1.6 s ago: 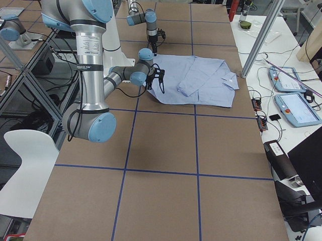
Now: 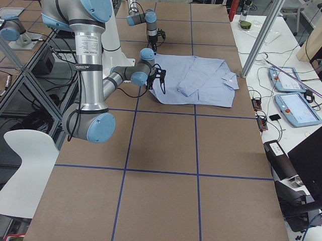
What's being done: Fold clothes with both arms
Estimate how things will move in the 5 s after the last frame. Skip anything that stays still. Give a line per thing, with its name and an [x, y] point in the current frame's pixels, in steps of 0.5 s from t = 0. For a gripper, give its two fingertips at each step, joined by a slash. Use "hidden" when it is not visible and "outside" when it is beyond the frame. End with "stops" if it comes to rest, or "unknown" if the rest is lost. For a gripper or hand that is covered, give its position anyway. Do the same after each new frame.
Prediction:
light blue shirt: [192, 81] [192, 79] [191, 78] [187, 76] [182, 74] [178, 73] [179, 73] [180, 73] [182, 73] [188, 73] [194, 72]
robot's left gripper: [155, 55]/[155, 55] [155, 54]/[155, 54] [153, 47]/[153, 47] [145, 45]/[145, 45] [139, 41]/[139, 41] [139, 41]/[139, 41] [142, 42]/[142, 42] [145, 41]/[145, 41] [154, 38]/[154, 38] [173, 34]/[173, 34] [191, 32]/[191, 32]
robot's right gripper: [151, 89]/[151, 89] [151, 87]/[151, 87] [148, 82]/[148, 82] [141, 76]/[141, 76] [138, 70]/[138, 70] [140, 70]/[140, 71] [145, 74]/[145, 74] [146, 75]/[146, 75] [158, 73]/[158, 73] [183, 72]/[183, 72] [205, 73]/[205, 73]

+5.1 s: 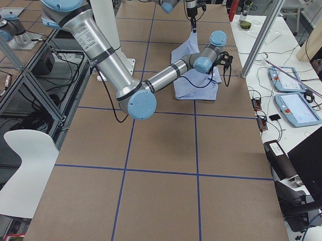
robot's left gripper: [194, 33]/[194, 33] [200, 36]/[200, 36] [203, 41]/[203, 41] [206, 44]/[206, 44] [206, 45]/[206, 45] [206, 45]/[206, 45] [207, 43]/[207, 45] [207, 37]/[208, 41] stops
robot's right gripper: [209, 72]/[209, 72] [217, 72]/[217, 72] [219, 78]/[219, 78] [216, 82]/[216, 82] [213, 89]/[213, 89] [213, 91]/[212, 91] [214, 88]/[211, 92] [207, 82]/[202, 93] [192, 88]/[188, 99] [185, 93]/[182, 103] [183, 95]/[181, 101]

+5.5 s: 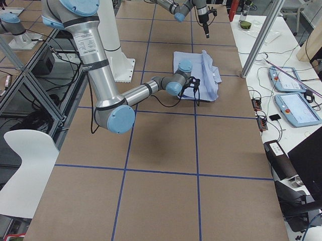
light blue shirt: [196, 76] [192, 80] [181, 85] [171, 88] [165, 90] [159, 92] [155, 93] stops
robot's left gripper: [206, 35]/[208, 38] [207, 34]/[208, 38] [207, 34]/[208, 37] [205, 33]/[207, 37] [203, 33]/[204, 36] [183, 43]/[185, 45] [168, 56]/[170, 58] [165, 60]/[168, 63] [165, 61]/[168, 64] [164, 61]/[167, 65] [163, 62]/[165, 66]
robot's right gripper: [181, 94]/[181, 95] [167, 89]/[167, 89] [145, 89]/[145, 89] [127, 88]/[127, 88] [132, 82]/[130, 87] [159, 67]/[156, 79] [170, 59]/[168, 72] [173, 58]/[171, 71] stops

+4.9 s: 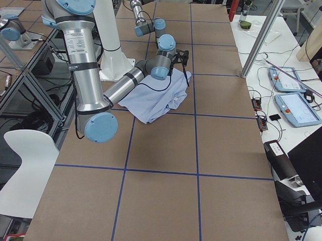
light blue shirt: [155, 93] [155, 93] [155, 93] [155, 93] [162, 89] [169, 84] [176, 81] [184, 79] stops
robot's left gripper: [163, 62]/[165, 66] [161, 63]/[163, 67] [161, 64]/[163, 67] [162, 65]/[162, 65] [168, 61]/[168, 61] [186, 58]/[186, 58] [201, 62]/[201, 62] [211, 61]/[211, 61] [214, 62]/[214, 62] [213, 58]/[214, 61] [202, 47]/[203, 50]

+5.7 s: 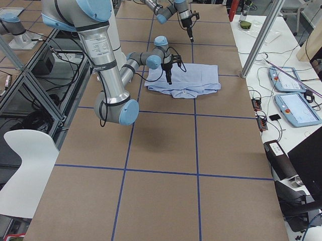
robot's left gripper: [192, 40]/[193, 43] [190, 41]/[191, 44] [189, 42]/[189, 45] [188, 44]/[188, 46] [188, 44]/[188, 46] [178, 51]/[179, 53] [165, 58]/[167, 60] [159, 60]/[161, 63] [154, 60]/[156, 63] [153, 61]/[155, 65] [151, 62]/[153, 66]
robot's right gripper: [170, 75]/[171, 84] [169, 81]/[170, 89] [170, 87]/[171, 94] [171, 92]/[174, 99] [172, 87]/[174, 95] [168, 77]/[170, 86] [166, 69]/[167, 79] stops

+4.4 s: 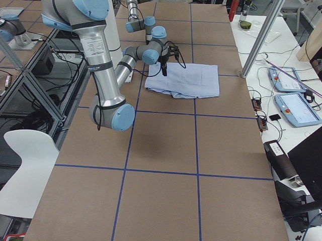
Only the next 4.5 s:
robot's right gripper: [165, 66]/[166, 76] [165, 66]/[166, 76] [165, 67]/[166, 77] [165, 67]/[166, 77] [165, 67]/[166, 77] [165, 68]/[166, 78] [160, 67]/[159, 77] [156, 70]/[151, 79] [157, 78]/[150, 86] [152, 81]/[145, 88]

